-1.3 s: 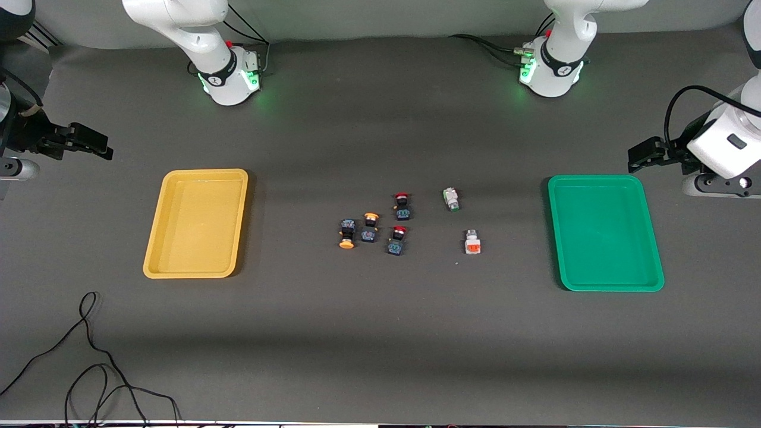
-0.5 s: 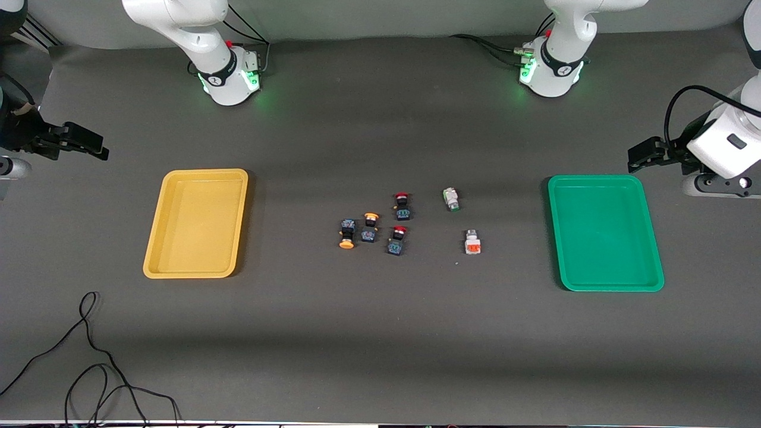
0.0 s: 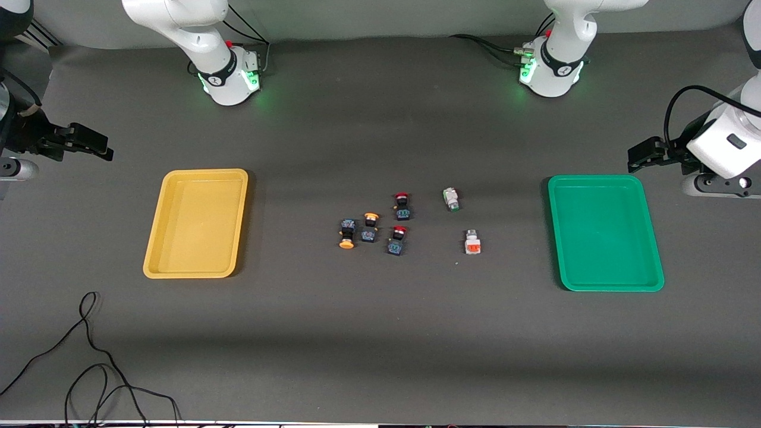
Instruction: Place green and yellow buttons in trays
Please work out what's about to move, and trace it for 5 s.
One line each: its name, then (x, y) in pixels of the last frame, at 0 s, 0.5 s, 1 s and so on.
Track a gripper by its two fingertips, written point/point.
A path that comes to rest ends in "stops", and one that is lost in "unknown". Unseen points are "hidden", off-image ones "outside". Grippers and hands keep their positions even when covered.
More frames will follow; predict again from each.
white button with green cap: (451, 199) (451, 199) (451, 199) (451, 199) hidden hidden hidden hidden hidden (591, 206) (597, 228)
robot's left gripper: (632, 168)/(682, 170) (607, 168)/(655, 168) (491, 165)/(533, 158) (450, 158)/(488, 149) (442, 186)/(474, 177) (435, 201)/(464, 193) (441, 200)/(458, 195) (452, 202)/(462, 198) (504, 197)/(516, 194) (596, 200)/(609, 197) (584, 230)/(596, 229)
robot's right gripper: (65, 157)/(110, 157) (62, 157)/(108, 157) (65, 157)/(111, 156) (68, 156)/(114, 155) (104, 160)/(148, 157) (215, 185)/(255, 187) (276, 206)/(311, 210) (312, 217)/(344, 222) (330, 230)/(360, 235) (335, 233)/(353, 236) (335, 236)/(348, 238)

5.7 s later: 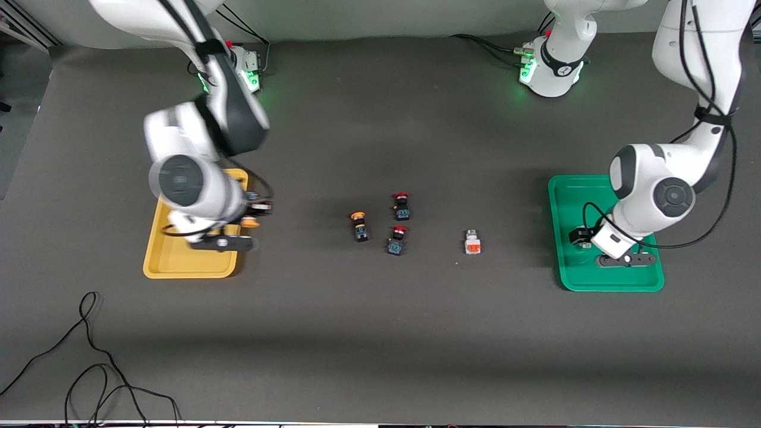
white button with orange block: (472, 243) (472, 243) hidden hidden hidden hidden (539, 209) (619, 203) (653, 209) (617, 222) (617, 223)
black button with yellow cap: (251, 214) (185, 221) (181, 222) (181, 223) (185, 226) stops
robot's left gripper: (576, 242)/(604, 240) (592, 243)/(631, 242) (506, 243)/(543, 239) (460, 248)/(492, 244) (460, 250)/(483, 248) (471, 247)/(485, 245) (525, 226)/(541, 223) (610, 217)/(627, 216) (647, 222)/(663, 222) (612, 230)/(626, 230) (618, 232)/(652, 232)
robot's right gripper: (241, 212)/(258, 213) (175, 228)/(192, 226) (171, 231)/(186, 229) (175, 230)/(189, 229) (168, 230)/(198, 227) (181, 222)/(214, 221) (249, 224)/(284, 227) (320, 230)/(353, 233) (345, 231)/(375, 235) (353, 234)/(368, 235) (340, 234)/(352, 236)

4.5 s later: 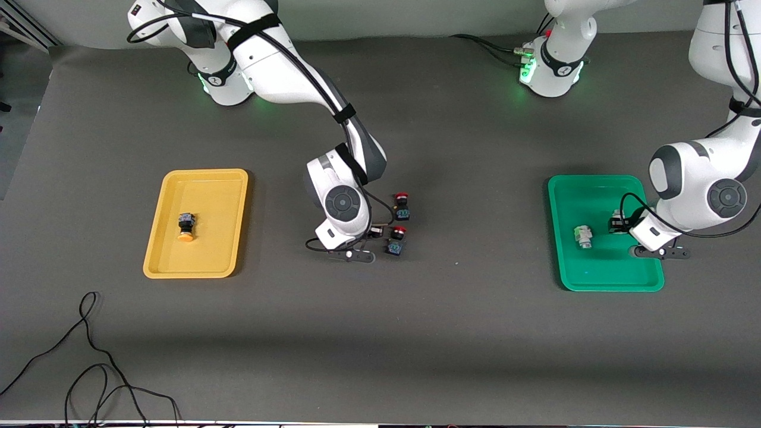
black button with yellow cap: hidden hidden (218, 197) (198, 212) (191, 226) (215, 233) stops
robot's left gripper: (612, 230)/(626, 230) (618, 232)/(652, 232) (670, 212)/(713, 213) (679, 177)/(725, 179) (636, 171)/(684, 174) (644, 165)/(694, 167) stops
robot's right gripper: (353, 234)/(368, 235) (341, 234)/(352, 236) (239, 207)/(253, 207) (180, 216)/(193, 215) (185, 234)/(197, 233) (211, 238)/(222, 238) (210, 239)/(224, 239) (189, 232)/(219, 231) (121, 208)/(154, 207) (46, 175)/(90, 174) (37, 158)/(81, 159)

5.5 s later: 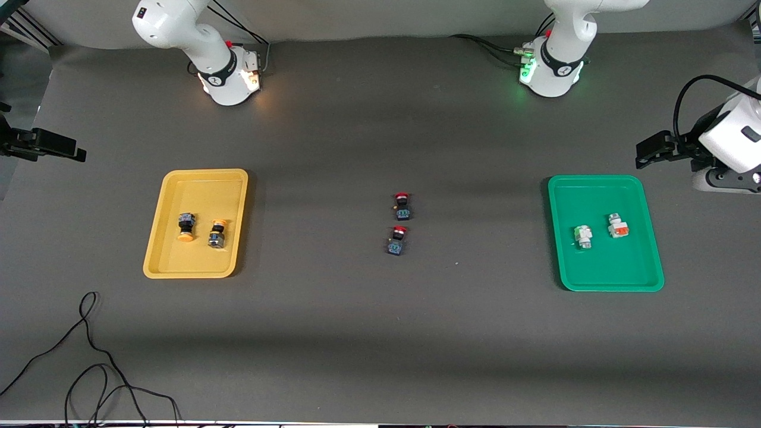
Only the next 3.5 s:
robot's right gripper: (39, 156)/(83, 157) (52, 161)/(95, 162) (50, 165)/(91, 167) (55, 162)/(95, 164) (59, 154)/(99, 158) (48, 150)/(93, 156) (9, 150)/(59, 156) (26, 147)/(76, 152)

